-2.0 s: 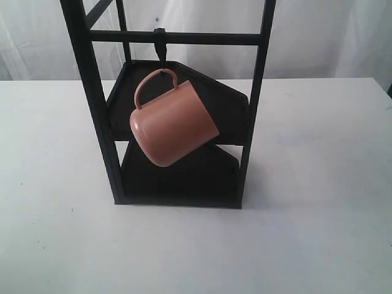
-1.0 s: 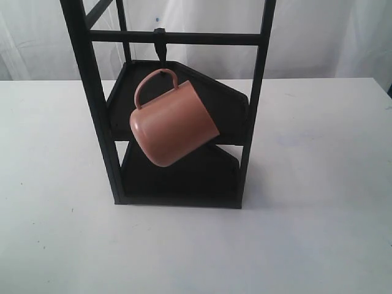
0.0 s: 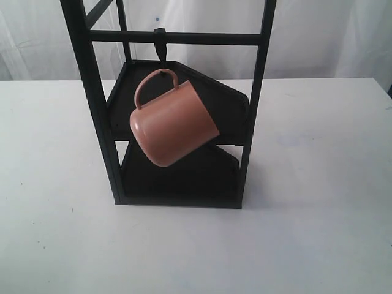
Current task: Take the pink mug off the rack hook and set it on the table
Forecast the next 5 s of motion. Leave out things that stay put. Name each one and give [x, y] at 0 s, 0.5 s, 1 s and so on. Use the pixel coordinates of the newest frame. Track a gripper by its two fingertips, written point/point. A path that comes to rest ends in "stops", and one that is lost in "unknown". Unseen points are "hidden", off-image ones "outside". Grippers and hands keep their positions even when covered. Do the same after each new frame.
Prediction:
pink mug: [173, 121] [173, 121] [173, 121] [173, 121] [173, 121] [173, 121] [172, 122] [166, 123] [165, 123] [170, 122] [173, 120]
robot's right gripper: outside [325, 274]/[325, 274] [288, 232]/[288, 232] [304, 175]/[304, 175] [204, 97]/[204, 97] [197, 98]/[203, 97] [193, 110]/[214, 106] [185, 131]/[203, 127] [167, 131]/[186, 125] [170, 127]/[184, 122] [171, 126]/[174, 126]

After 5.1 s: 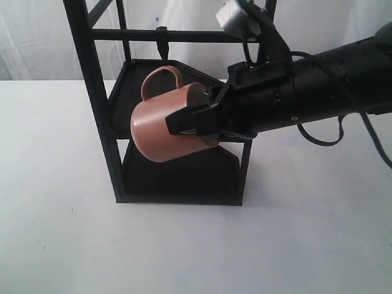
pink mug: [173, 119] [174, 119] [177, 143] [194, 211] [226, 251] [257, 203] [313, 196] [250, 230] [171, 226] [175, 235] [175, 239]
robot's right gripper: [171, 126]/[174, 125] [171, 125]/[174, 125] [166, 134]/[168, 132] [204, 226]/[206, 223] outside [236, 211]/[239, 208] [298, 218]/[301, 216] [223, 255]/[226, 252] [147, 245]/[151, 243] [153, 256]/[157, 253] [153, 258]/[157, 256]

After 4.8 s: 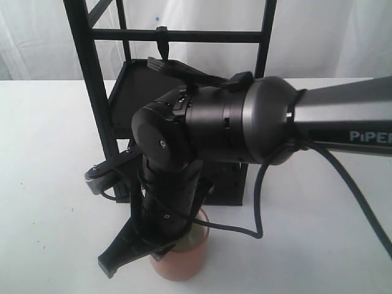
robot's right gripper: [154, 259]/[157, 257] [153, 258]/[157, 256] [150, 262]/[161, 252] [153, 241]/[168, 228] [270, 175]/[273, 172] outside [356, 194]/[356, 194] outside outside outside outside

